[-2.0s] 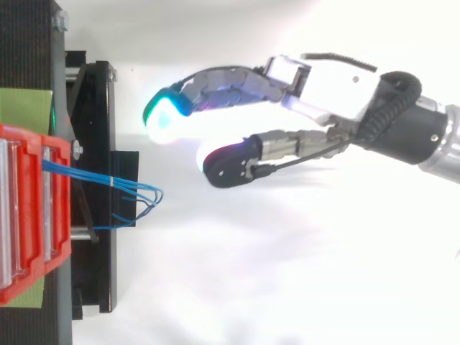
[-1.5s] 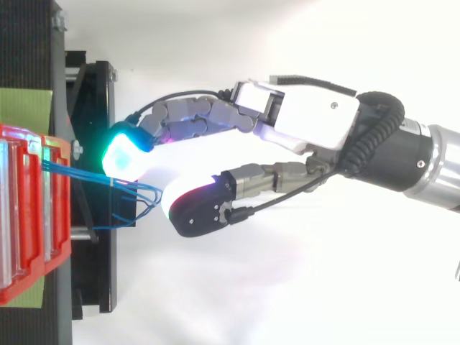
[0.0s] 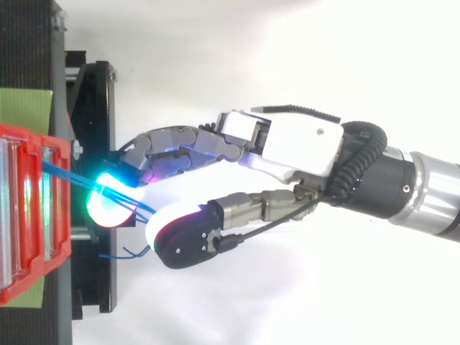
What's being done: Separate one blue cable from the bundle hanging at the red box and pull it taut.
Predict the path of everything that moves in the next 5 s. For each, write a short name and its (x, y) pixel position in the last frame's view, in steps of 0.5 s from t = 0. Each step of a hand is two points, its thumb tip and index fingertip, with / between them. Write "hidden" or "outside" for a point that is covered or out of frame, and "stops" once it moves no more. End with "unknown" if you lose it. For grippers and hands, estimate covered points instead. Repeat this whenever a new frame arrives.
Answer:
blue cable: (126, 201) (124, 205) (123, 207) (125, 199) (127, 193) (129, 193) (133, 186) (136, 178) (140, 171) (144, 167) (146, 161)
blue cable: (121, 202) (119, 207) (118, 210) (121, 202) (123, 197) (125, 196) (128, 189) (132, 181) (135, 175) (139, 171) (140, 165)
blue cable with yellow tie: (96, 189) (96, 196) (96, 199) (95, 190) (95, 184) (96, 183) (97, 177) (97, 172) (98, 168) (98, 165) (98, 159)
robot hand: (150, 236)/(105, 221) (145, 254)/(112, 236) (139, 263)/(117, 246) (131, 243)/(116, 241) (125, 230)/(116, 238) (120, 226)/(120, 239) (127, 222)/(124, 231) (134, 218)/(128, 223) (135, 207)/(132, 216) (134, 202)/(132, 211) (137, 205)/(130, 204)

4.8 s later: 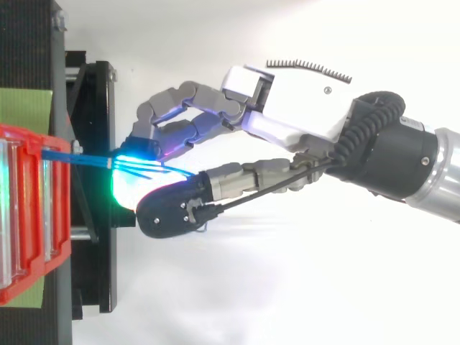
blue cable: (145, 164) (147, 156) (148, 148) (150, 145) (150, 141) (149, 137) (150, 139) (154, 141) (159, 134) (162, 129) (162, 129)
blue cable: (139, 168) (141, 161) (143, 153) (145, 151) (144, 147) (144, 144) (144, 145) (148, 148) (153, 141) (155, 137) (156, 137)
blue cable with yellow tie: (98, 161) (98, 156) (98, 151) (98, 150) (98, 147) (98, 144) (98, 145) (100, 150) (101, 146) stops
robot hand: (138, 213)/(130, 208) (135, 193)/(131, 199) (131, 173)/(132, 191) (133, 175)/(131, 187) (138, 182)/(128, 183) (140, 181)/(126, 180) (130, 162)/(127, 181) (139, 178)/(135, 182) (146, 169)/(141, 176) (145, 160)/(142, 172) (142, 157)/(142, 171)

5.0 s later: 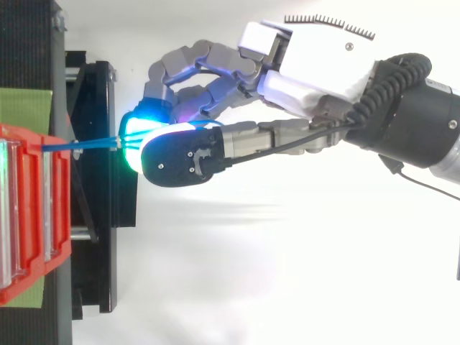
blue cable: (162, 129) (161, 127) (160, 124) (157, 124) (154, 125) (155, 123) (155, 121) (157, 120) (158, 119) (158, 123) (159, 123)
blue cable: (156, 137) (155, 135) (154, 133) (152, 133) (147, 143) (136, 182) (129, 198) stops
blue cable with yellow tie: (101, 144) (100, 143) (99, 141) (98, 142) (98, 145) (98, 150) (99, 156) stops
robot hand: (142, 157)/(142, 171) (146, 158)/(140, 170) (150, 159)/(138, 168) (147, 151)/(139, 167) (144, 150)/(140, 168) (155, 177)/(141, 167) (148, 136)/(145, 164) (148, 141)/(149, 163) (149, 126)/(150, 164) (145, 125)/(152, 164) (147, 137)/(152, 164)

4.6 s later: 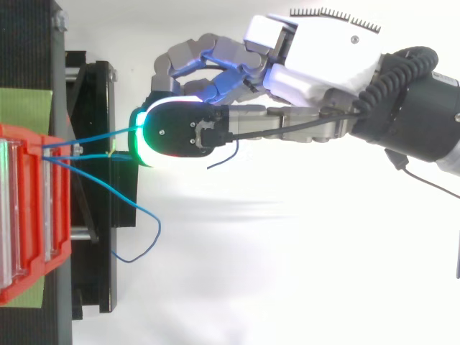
blue cable: (158, 124) (159, 122) (160, 120) (163, 115) (169, 104) (173, 100) (178, 96) (176, 101) (175, 104) stops
robot hand: (144, 129)/(152, 165) (148, 139)/(152, 164) (151, 150)/(152, 163) (157, 155)/(154, 158) (167, 152)/(161, 148) (164, 123)/(164, 144) (157, 106)/(165, 141) (163, 116)/(170, 132) (168, 128)/(173, 125) (168, 135)/(175, 126) (165, 119)/(177, 127)

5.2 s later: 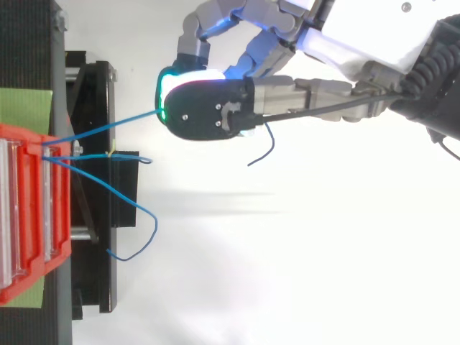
blue cable: (176, 106) (173, 110) (174, 118) (175, 119) (177, 121) (179, 123) (177, 125) (177, 124) (176, 124) (180, 133) (181, 139)
blue cable: (126, 199) (126, 199) (126, 199) (126, 199) (126, 199) (126, 199) (126, 199) (126, 199) (126, 199) (124, 198) (126, 185)
robot hand: (165, 110)/(177, 127) (161, 111)/(177, 127) (164, 121)/(177, 128) (167, 135)/(175, 131) (171, 149)/(174, 134) (169, 140)/(177, 135) (171, 144)/(176, 137) (172, 145)/(175, 137) (171, 145)/(174, 137) (181, 148)/(182, 149) (187, 152)/(186, 155)

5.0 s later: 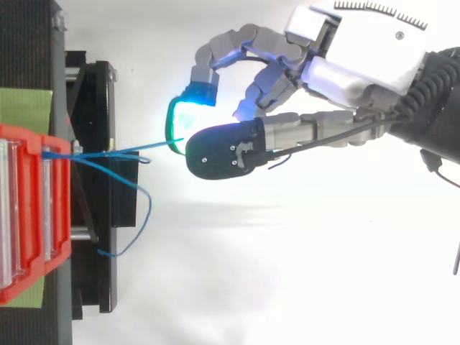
blue cable: (181, 139) (183, 150) stops
blue cable: (126, 185) (131, 172) stops
robot hand: (187, 152)/(186, 155) (194, 164)/(193, 162) stops

